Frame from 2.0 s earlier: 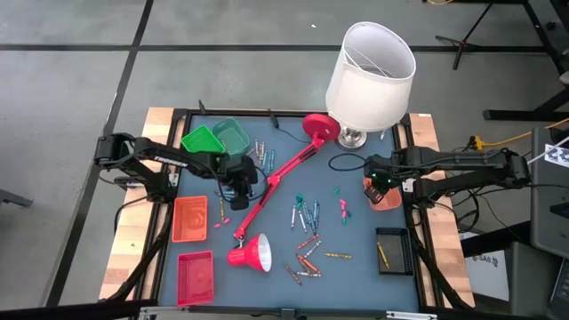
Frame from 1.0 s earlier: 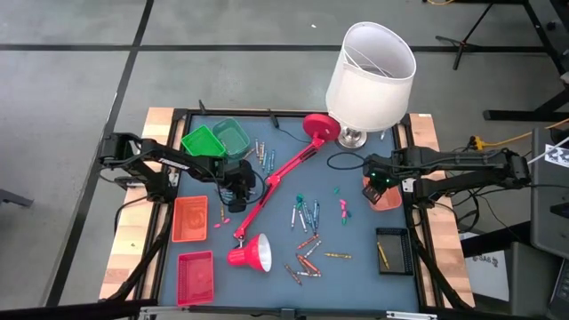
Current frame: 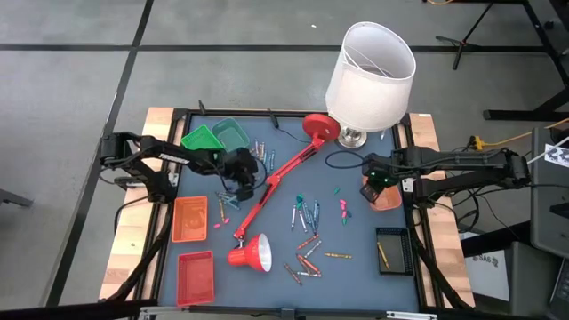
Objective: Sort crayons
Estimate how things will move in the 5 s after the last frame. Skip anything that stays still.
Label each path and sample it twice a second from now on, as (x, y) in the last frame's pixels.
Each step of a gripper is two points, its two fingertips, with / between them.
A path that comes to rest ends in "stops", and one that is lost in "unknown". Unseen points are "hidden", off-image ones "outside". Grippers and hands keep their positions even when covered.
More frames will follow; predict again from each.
robot's left gripper: (257, 179)/(257, 179) (264, 150)/(264, 151) (231, 130)/(232, 130) (227, 127)/(228, 128) stops
robot's right gripper: (369, 186)/(373, 182) (368, 186)/(372, 182) (368, 186)/(372, 181) (362, 184)/(366, 180) (352, 182)/(355, 178) (344, 192)/(347, 187) (345, 231)/(344, 225) (343, 258)/(341, 252) stops

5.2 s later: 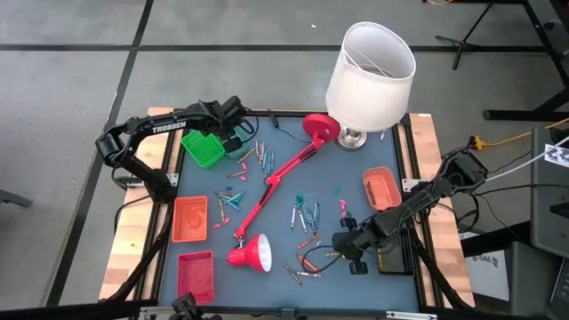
robot's left gripper: (227, 126)/(229, 130) (229, 129)/(232, 133) (232, 132)/(234, 136) (236, 135)/(238, 139) (237, 137)/(239, 141) (237, 137)/(239, 141) (241, 145)/(243, 149) (238, 166)/(239, 170) (234, 172)/(235, 176) stops
robot's right gripper: (342, 254)/(341, 253) (342, 255)/(341, 253) (339, 259)/(339, 257) (360, 247)/(360, 245) (384, 254)/(384, 252) (397, 259)/(398, 258) (398, 258)/(401, 255) (395, 259)/(400, 252) (385, 253)/(390, 247) (366, 236)/(370, 229) (348, 214)/(350, 206)

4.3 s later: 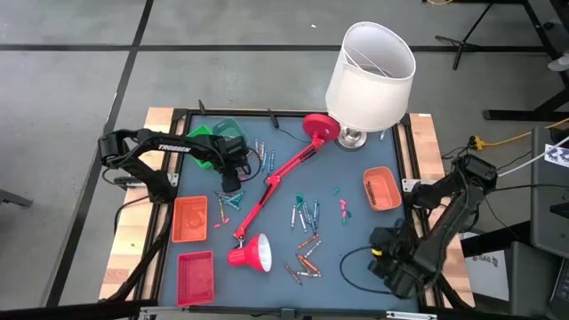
brown crayon: hidden hidden hidden hidden (285, 164) (291, 168) (296, 171) (297, 170) (297, 169) (326, 167) hidden
robot's left gripper: (235, 173)/(236, 177) (234, 175)/(235, 178) (236, 176)/(236, 176) (249, 167)/(249, 167) (279, 162)/(279, 163) (295, 168)/(295, 169) (295, 172)/(295, 173) (295, 169)/(295, 170) (296, 168)/(296, 170) (292, 157)/(293, 163) (289, 150)/(291, 156)
robot's right gripper: (373, 244)/(378, 238) (356, 220)/(358, 212) (340, 206)/(341, 199) (337, 198)/(339, 191) (316, 175)/(318, 168) (301, 172)/(303, 164) (294, 170)/(295, 162) (294, 169)/(294, 168) (295, 169)/(295, 168) (325, 168)/(325, 167) (364, 176)/(365, 175)

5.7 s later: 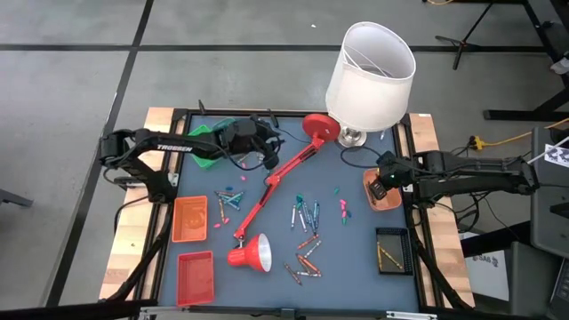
teal crayon: hidden (273, 160) (273, 160) hidden hidden hidden hidden (296, 169) stops
robot's left gripper: (283, 134)/(285, 140) (271, 126)/(274, 132) (265, 147)/(268, 151) (264, 161)/(267, 165) (263, 163)/(267, 167) (263, 166)/(266, 169) (264, 167)/(265, 168) (265, 166)/(265, 166) (264, 151)/(265, 152) (220, 145)/(221, 145) (196, 142)/(197, 143)
robot's right gripper: (376, 181)/(377, 180) (374, 182)/(378, 179) (373, 183)/(378, 178) (373, 183)/(378, 178) (373, 183)/(378, 178) (373, 183)/(378, 178) (373, 183)/(378, 178) (373, 183)/(378, 178) (364, 180)/(368, 176) (349, 181)/(352, 175) (326, 182)/(328, 175)

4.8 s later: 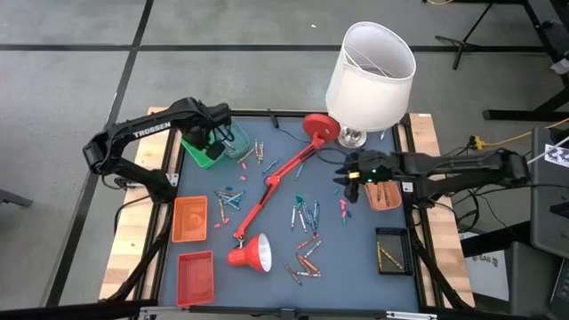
robot's left gripper: (197, 144)/(198, 145) (196, 142)/(198, 143) (199, 139)/(203, 142) (221, 134)/(225, 137) (246, 135)/(249, 137) (262, 140)/(265, 143) (270, 161)/(272, 164) (268, 167)/(270, 170) (268, 171)/(269, 172) (268, 167)/(268, 168) (261, 155)/(262, 155)
robot's right gripper: (333, 180)/(335, 173) (325, 184)/(327, 177) (321, 184)/(322, 177) stops

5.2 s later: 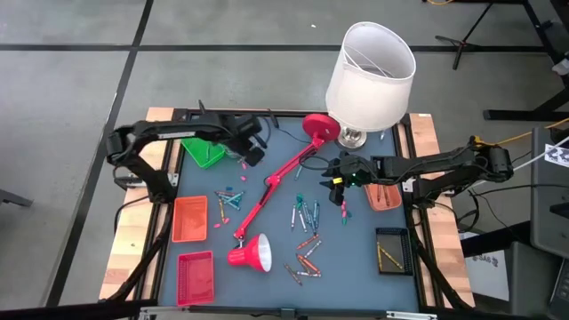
robot's left gripper: (247, 148)/(248, 148) (207, 146)/(208, 147) (199, 145)/(200, 145) (197, 143)/(201, 145) (211, 135)/(216, 138) (231, 130)/(235, 133) (245, 139)/(250, 142) (268, 152)/(272, 156) (269, 156)/(273, 160) (261, 158)/(265, 161) (258, 163)/(261, 167)

